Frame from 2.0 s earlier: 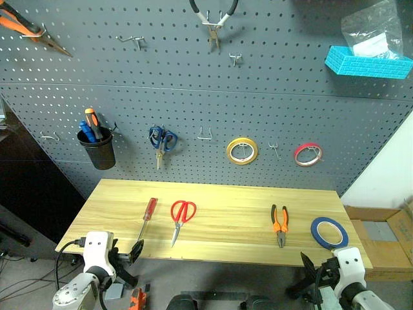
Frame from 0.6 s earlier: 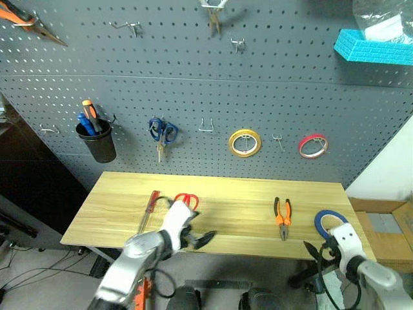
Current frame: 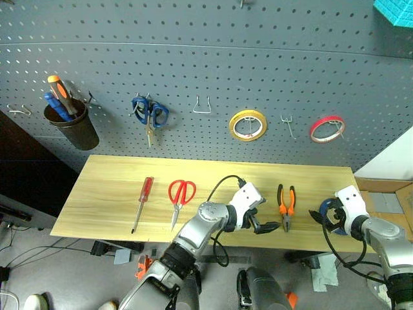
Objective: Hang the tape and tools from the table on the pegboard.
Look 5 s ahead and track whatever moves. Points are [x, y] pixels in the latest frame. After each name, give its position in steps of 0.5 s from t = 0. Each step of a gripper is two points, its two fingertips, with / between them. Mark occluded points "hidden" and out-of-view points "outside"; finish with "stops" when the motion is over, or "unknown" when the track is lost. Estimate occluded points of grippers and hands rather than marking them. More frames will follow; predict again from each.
blue tape roll: [337, 216] [339, 212] [338, 211] [332, 207] [319, 190] [292, 159] [283, 151] [277, 148] [273, 147] [270, 146] [280, 140]
orange and black pliers: [286, 207] [288, 204] [288, 203] [288, 204] [289, 208] [280, 212] [278, 211] [277, 211] [278, 211] [279, 211] [284, 208]
red-handled screwdriver: [143, 202] [142, 199] [141, 198] [142, 199] [146, 205] [144, 212] [143, 213] [143, 214] [144, 214] [145, 212] [145, 206]
left gripper: [265, 200]/[281, 224] [279, 199]/[297, 223] [278, 201]/[296, 226] [276, 196]/[294, 220] [258, 179]/[276, 199] [221, 160]/[244, 172] [228, 160]/[250, 172] [234, 158]/[256, 170] [238, 156]/[260, 168] [237, 159]/[259, 171] [224, 178]/[245, 192]
right gripper: [308, 211]/[330, 203] [314, 211]/[337, 209] [316, 208]/[335, 209] [316, 209]/[324, 208] [300, 204]/[306, 199] [276, 178]/[281, 171] [271, 172]/[275, 164] [268, 169]/[272, 161] [269, 171]/[276, 156] [271, 176]/[284, 154] [273, 186]/[290, 172]

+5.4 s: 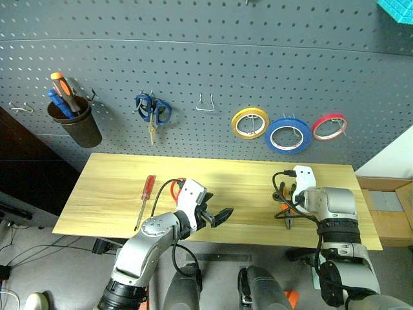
blue tape roll: [288, 136] [290, 133] [292, 131] [290, 132] [288, 133] [291, 134] [294, 134] [296, 136] [299, 137] [300, 137] [297, 134]
orange and black pliers: [288, 205] [288, 202] [288, 199] [261, 170] [228, 119] [225, 77] [225, 50] [223, 54] [224, 80] [222, 89] [217, 89]
red-handled scissors: [181, 200] [182, 197] [182, 195] [183, 196] [184, 198] [184, 196] [185, 196] stops
left gripper: [213, 194]/[233, 209] [215, 195]/[237, 209] [218, 195]/[240, 209] [207, 181]/[231, 194] [188, 151]/[216, 162] [174, 128]/[203, 132] [179, 129]/[208, 133] [175, 131]/[204, 136] [167, 138]/[197, 143] [174, 142]/[203, 148] [157, 182]/[186, 188]
right gripper: [274, 194]/[294, 187] [278, 191]/[294, 186] [281, 189]/[292, 188] [252, 165]/[267, 163] [216, 119]/[234, 116] [211, 76]/[228, 76] [210, 50]/[227, 53] [208, 53]/[225, 57] [211, 81]/[228, 81] [215, 101]/[243, 88] [229, 192]/[245, 167]

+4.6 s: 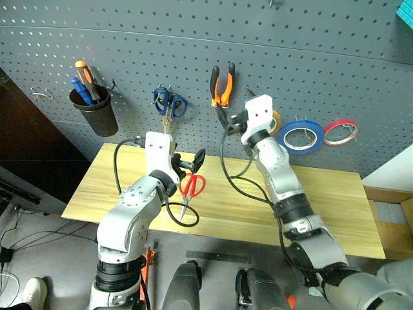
blue tape roll: [301, 137] [296, 134] [294, 131] [294, 130] [295, 130] [291, 135] [283, 146] [282, 148] [282, 148] [281, 148] [283, 141]
orange and black pliers: [221, 90] [216, 88] [214, 85] [213, 83] [213, 84] [213, 92] [215, 108] [215, 112] [214, 112] [214, 112] [210, 103]
red-handled scissors: [190, 194] [187, 194] [185, 192] [184, 191] [182, 183] [173, 161] [157, 136] [161, 133] [167, 138] [163, 134] [159, 126]
red-handled screwdriver: hidden [150, 194] [148, 192] [147, 191] [147, 192] [148, 197] [152, 207] hidden hidden [151, 207] [148, 202]
left gripper: [176, 143]/[205, 149] [153, 191]/[181, 198] [164, 198]/[190, 204] [170, 199]/[183, 203] [173, 195]/[179, 196] [167, 178]/[172, 179] [152, 155]/[158, 156] [157, 152]/[163, 153] [164, 153]/[168, 155] [151, 154]/[175, 158] [131, 183]/[160, 188]
right gripper: [216, 105]/[247, 89] [232, 214]/[245, 186] [223, 228]/[231, 196] [220, 225]/[228, 192] [220, 204]/[234, 176] [223, 167]/[246, 148] [222, 145]/[246, 126] [221, 140]/[247, 122] [221, 141]/[247, 123] [218, 146]/[243, 126] [197, 181]/[218, 154]

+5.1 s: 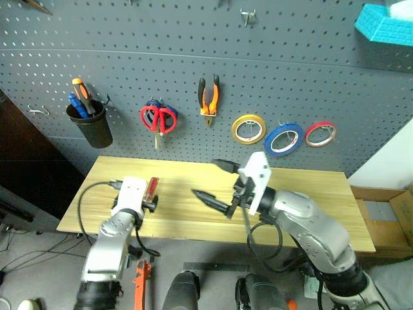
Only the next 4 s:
blue tape roll: [284, 139] [298, 126] [304, 117] [305, 118] [303, 129] [299, 139] [300, 138] [302, 133] [303, 133]
orange and black pliers: [208, 100] [213, 76] [212, 61] [213, 64] [219, 79] [223, 95] [223, 93] [222, 87] [223, 87]
red-handled scissors: [159, 125] [147, 104] [139, 94] [143, 95] [159, 105] [170, 117] [167, 114] [162, 109] [163, 109]
red-handled screwdriver: [148, 201] [145, 189] [140, 183] [133, 177] [115, 132] [66, 38] [82, 47] [97, 87] [101, 89]
left gripper: [127, 190]/[156, 196] [121, 174]/[149, 178] [130, 165]/[152, 168] [132, 163]/[141, 164] [109, 119]/[119, 120] [60, 37]/[70, 38] [77, 43]/[87, 44] [87, 82]/[102, 83] [68, 87]/[110, 88]
right gripper: [192, 190]/[212, 161] [187, 200]/[204, 169] [191, 195]/[209, 167] [192, 183]/[212, 156] [192, 146]/[221, 124] [179, 97]/[212, 75] [188, 93]/[219, 72] [194, 101]/[224, 82] [197, 104]/[226, 83]

